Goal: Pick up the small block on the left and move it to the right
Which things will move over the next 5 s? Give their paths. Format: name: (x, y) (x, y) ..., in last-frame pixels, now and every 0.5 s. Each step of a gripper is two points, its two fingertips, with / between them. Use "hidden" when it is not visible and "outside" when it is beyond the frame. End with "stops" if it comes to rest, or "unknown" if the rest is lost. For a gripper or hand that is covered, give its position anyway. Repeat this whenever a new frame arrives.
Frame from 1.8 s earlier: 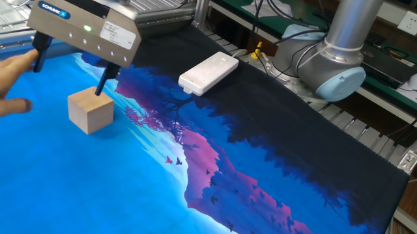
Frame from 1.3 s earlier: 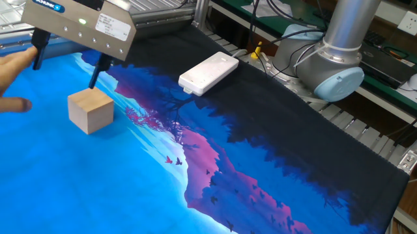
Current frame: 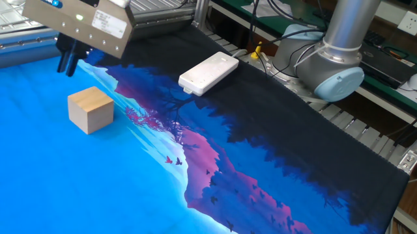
gripper: (67, 76)/(63, 74) (71, 80)/(67, 78) (79, 83)/(76, 81) (92, 92)/(75, 80) (95, 97)/(71, 81) (90, 96)/(66, 79) (90, 97)/(66, 79) (93, 99)/(64, 79) (95, 102)/(61, 80) (93, 103)/(59, 81) (95, 110)/(63, 89)

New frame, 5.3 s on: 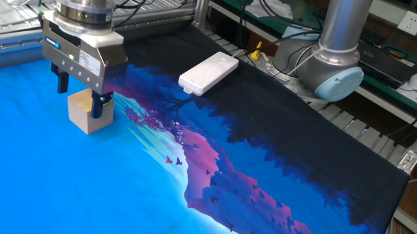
gripper: (92, 114)/(68, 98) (91, 118)/(67, 102) (90, 122)/(66, 106) (94, 126)/(63, 105) (94, 123)/(71, 107) (98, 125)/(77, 109) (95, 116)/(88, 110) (92, 114)/(90, 112) (90, 114)/(88, 112) (92, 118)/(82, 110) (105, 130)/(70, 105)

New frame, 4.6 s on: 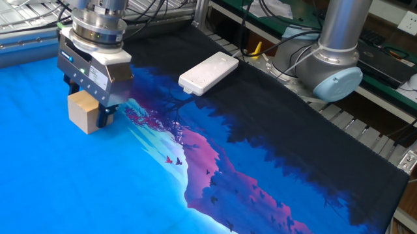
wooden cube block: (91, 110) (91, 110) (91, 110) (90, 109) (88, 107) (86, 106) (86, 105) (88, 100) (94, 87) (101, 76) (106, 75)
gripper: (96, 122)/(78, 107) (105, 130)/(70, 105) (93, 122)/(78, 112) (92, 117)/(78, 105) (91, 116)/(78, 104) (91, 116)/(78, 104) (85, 111)/(83, 110) (87, 109)/(85, 107) (93, 95)/(91, 93) (99, 81)/(97, 80) (103, 79)/(101, 77)

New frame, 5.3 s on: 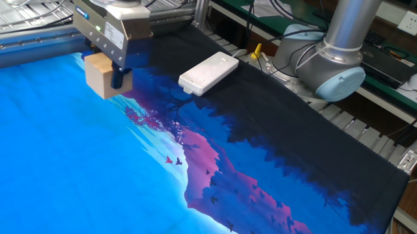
wooden cube block: (108, 74) (116, 79) (124, 85) (124, 86) (122, 86) (121, 87) (119, 89) (130, 97) (151, 123) (175, 149) (180, 170)
gripper: (108, 79)/(106, 77) (118, 85)/(116, 83) (124, 90)/(122, 88) (123, 91)/(121, 88) (121, 91)/(119, 89) (121, 90)/(119, 88) (119, 93)/(116, 91) (123, 96)/(120, 94) (142, 116)/(139, 114) (170, 145)/(167, 143) (185, 163)/(182, 160)

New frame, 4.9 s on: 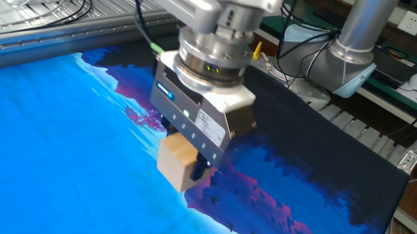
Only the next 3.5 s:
wooden cube block: (186, 162) (163, 195) (153, 198) (149, 199) stops
gripper: (184, 162)/(182, 159) (186, 176)/(183, 173) (184, 181)/(181, 178) (176, 177)/(173, 174) (152, 159)/(148, 156) (124, 147)/(120, 144) (117, 139)/(113, 136) (119, 129)/(116, 127)

